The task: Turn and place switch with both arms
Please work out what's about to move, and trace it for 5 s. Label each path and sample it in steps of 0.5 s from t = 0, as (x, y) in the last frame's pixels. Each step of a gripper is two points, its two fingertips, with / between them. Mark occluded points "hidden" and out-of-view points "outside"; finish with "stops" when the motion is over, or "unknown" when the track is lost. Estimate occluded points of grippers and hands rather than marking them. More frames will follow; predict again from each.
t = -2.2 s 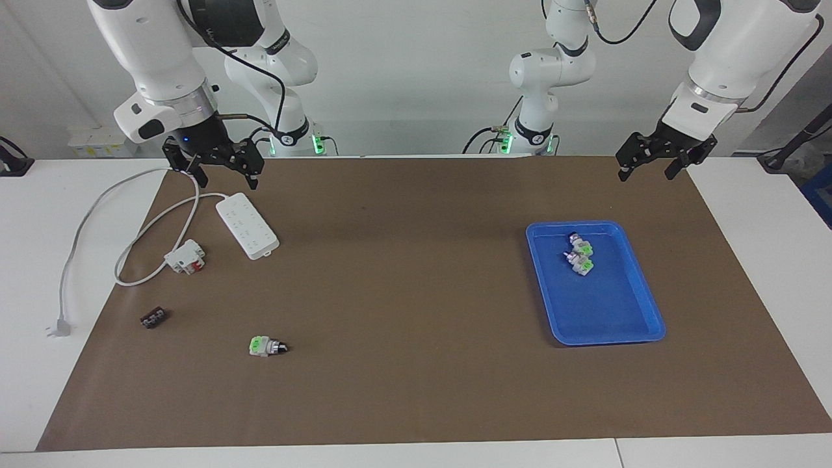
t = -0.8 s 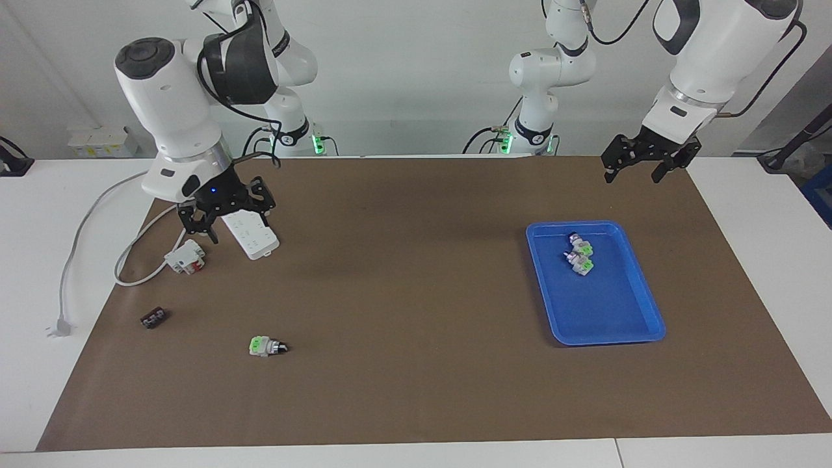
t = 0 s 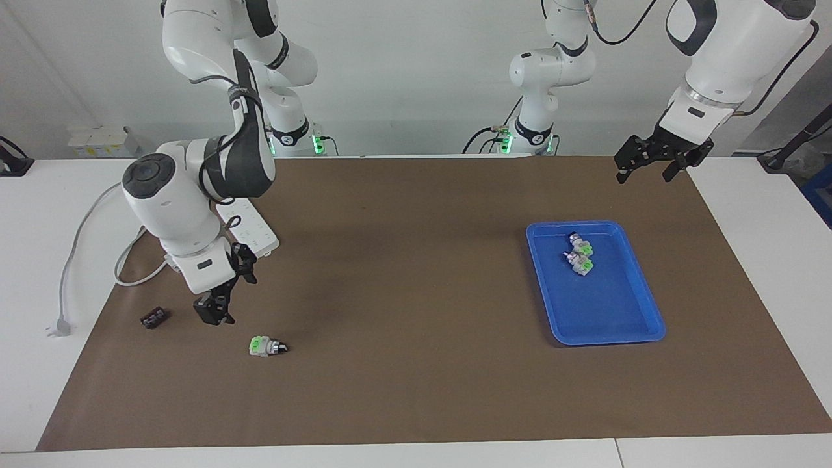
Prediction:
green and white rotary switch: (268, 346) (268, 346) (268, 346) (268, 346) (268, 347) (271, 348) (285, 336) (324, 290) (370, 242) (401, 207) (417, 194)
robot's left gripper: (623, 179)/(666, 177) (623, 179)/(666, 177) (623, 179)/(666, 177) (623, 179)/(666, 177) (623, 179)/(666, 177) (624, 179)/(667, 176) (622, 179)/(665, 177) (604, 180)/(644, 181) (556, 182)/(581, 182) (505, 190)/(522, 189) (479, 183)/(485, 181)
robot's right gripper: (231, 322)/(252, 285) (240, 354)/(252, 316) (253, 373)/(263, 335) (261, 372)/(270, 336) (263, 370)/(272, 339) (267, 366)/(272, 348) (281, 357)/(285, 339) (322, 305)/(324, 287) (375, 259)/(375, 241) (409, 216)/(410, 199) (419, 212)/(420, 196)

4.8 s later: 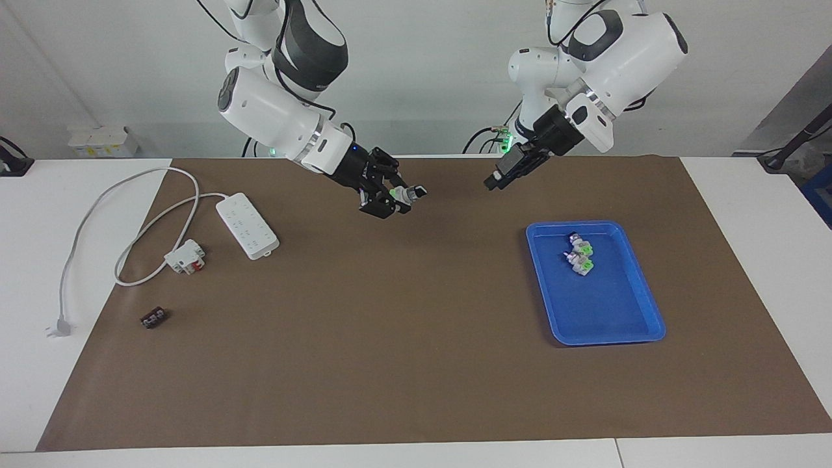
green and white rotary switch: (408, 194) (425, 194) (434, 194) (432, 195) stops
robot's left gripper: (488, 186)/(498, 185) (461, 182)/(464, 179) (456, 186)/(456, 181) (456, 191)/(455, 185) (447, 192)/(447, 185) (442, 194)/(442, 186) (441, 193)/(441, 188) (445, 197)/(445, 191) stops
robot's right gripper: (410, 212)/(411, 195) (431, 212)/(433, 196) (438, 212)/(440, 196) (438, 212)/(439, 196) stops

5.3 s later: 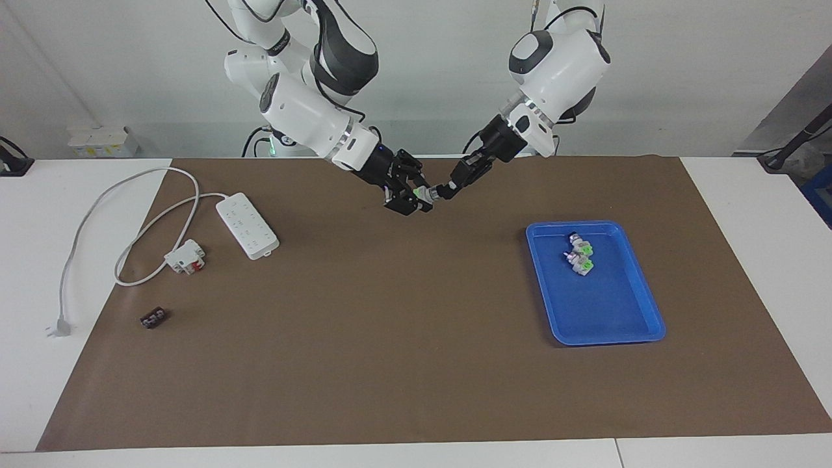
green and white rotary switch: (426, 194) (426, 194) (425, 192) (424, 191) (424, 190) (424, 192) (426, 194) (469, 214) (550, 231) (609, 231) (616, 235)
robot's left gripper: (445, 196)/(446, 196) (443, 194)/(446, 195) (440, 191)/(444, 193) (437, 186)/(441, 189) (436, 185)/(440, 188) (435, 183)/(439, 186) (433, 182)/(437, 185) (474, 201)/(478, 204) (561, 222)/(566, 223) (626, 219)/(630, 219) (621, 216)/(636, 217)
robot's right gripper: (432, 211)/(433, 195) (432, 210)/(433, 195) (431, 208)/(433, 193) (431, 205)/(432, 190) (431, 204)/(432, 189) (430, 205)/(431, 190) (423, 211)/(428, 180) (408, 218)/(413, 188) (372, 229)/(374, 203) (345, 233)/(349, 206) (303, 240)/(323, 211)

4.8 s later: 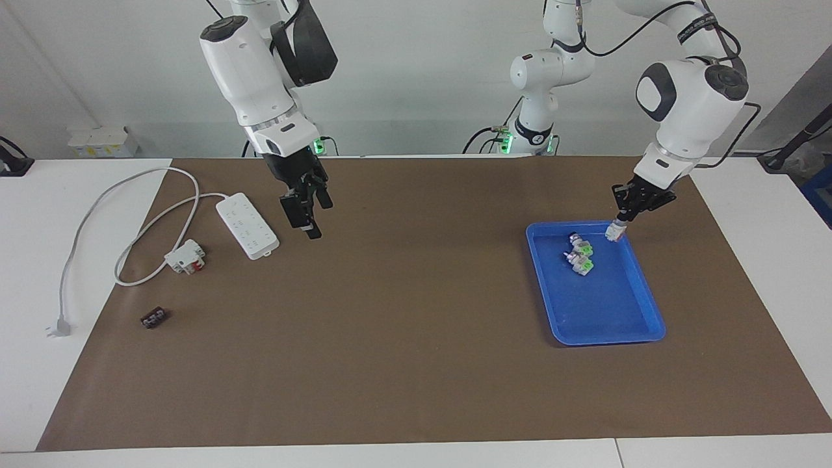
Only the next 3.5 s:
green and white rotary switch: (616, 229) (614, 247) stops
robot's left gripper: (624, 218)/(630, 218) (620, 209)/(657, 210) (624, 177)/(667, 177) (611, 158)/(656, 156) (611, 162)/(656, 160) (622, 171)/(668, 169) (626, 181)/(670, 178) (619, 177)/(662, 175)
robot's right gripper: (318, 237)/(329, 209) (260, 244)/(299, 221) (220, 232)/(267, 226) (200, 187)/(248, 192) (192, 179)/(238, 185) (203, 179)/(248, 184) stops

